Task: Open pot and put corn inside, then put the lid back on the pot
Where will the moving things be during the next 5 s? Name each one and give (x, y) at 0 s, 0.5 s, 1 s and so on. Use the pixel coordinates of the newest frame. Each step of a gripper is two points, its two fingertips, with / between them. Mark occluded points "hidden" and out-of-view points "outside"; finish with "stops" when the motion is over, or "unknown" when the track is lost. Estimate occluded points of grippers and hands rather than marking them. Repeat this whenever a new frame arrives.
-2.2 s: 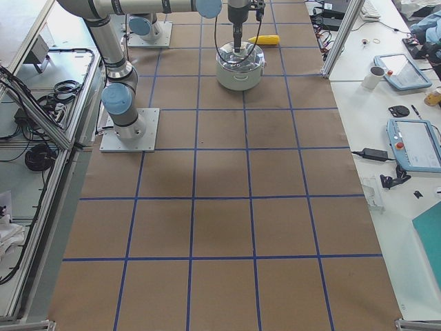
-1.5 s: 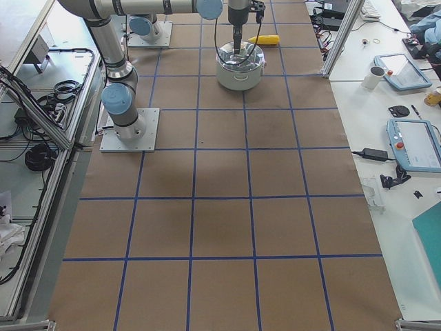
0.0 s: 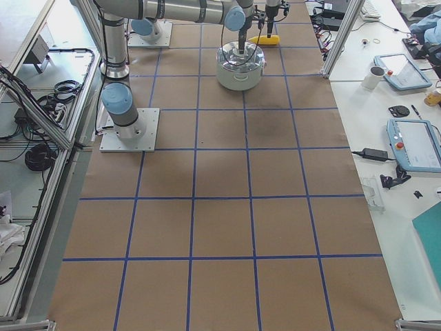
glass pot lid: (240, 56) (240, 56) (240, 56) (240, 56) (240, 56) (241, 56) (246, 56) (252, 55) (254, 60) (254, 68) (254, 76)
yellow corn cob: (264, 40) (264, 40) (264, 39) (264, 38) (262, 26) (260, 15) hidden hidden hidden hidden (235, 58)
robot's left gripper: (270, 29)/(270, 38) (270, 35)/(270, 43) (271, 40)/(271, 46) (272, 39)/(272, 43) (269, 31)/(269, 35) (265, 17)/(265, 20) (260, 12)/(261, 16) (257, 11)/(258, 15) (253, 24)/(254, 27) (247, 41)/(248, 45) (246, 59)/(247, 63)
robot's right gripper: (244, 42)/(242, 54) (242, 44)/(240, 56) (242, 46)/(240, 56) (242, 47)/(241, 55) (242, 47)/(241, 55) (242, 48)/(241, 54) (246, 42)/(245, 49) (254, 40)/(252, 46) (258, 56)/(258, 64) (258, 64)/(258, 72) (257, 65)/(257, 73)

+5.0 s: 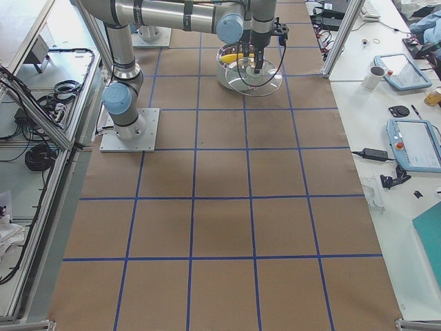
glass pot lid: (254, 77) (253, 73) (252, 70) (249, 64) (246, 55) (243, 54) stops
yellow corn cob: (235, 58) (237, 62) (238, 65) stops
robot's left gripper: (246, 60)/(247, 63) (246, 59)/(246, 66) (245, 46)/(245, 56) (248, 18)/(250, 28) outside/(249, 4) outside/(247, 1) stops
robot's right gripper: (257, 65)/(257, 73) (256, 65)/(256, 72) (255, 60)/(255, 68) (251, 53)/(252, 60) (248, 43)/(248, 50) (245, 45)/(244, 52) stops

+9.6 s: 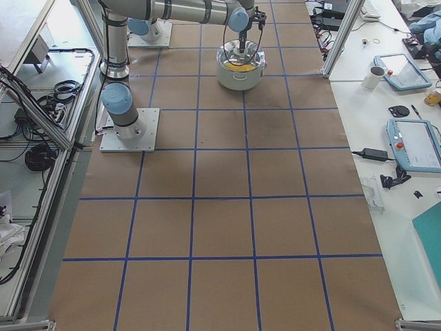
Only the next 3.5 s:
robot's right gripper: (242, 47)/(242, 53) (242, 47)/(242, 54) (242, 48)/(241, 55) (242, 43)/(242, 55) (244, 32)/(244, 44) (245, 28)/(245, 40) (247, 37)/(247, 50) (239, 39)/(240, 53)

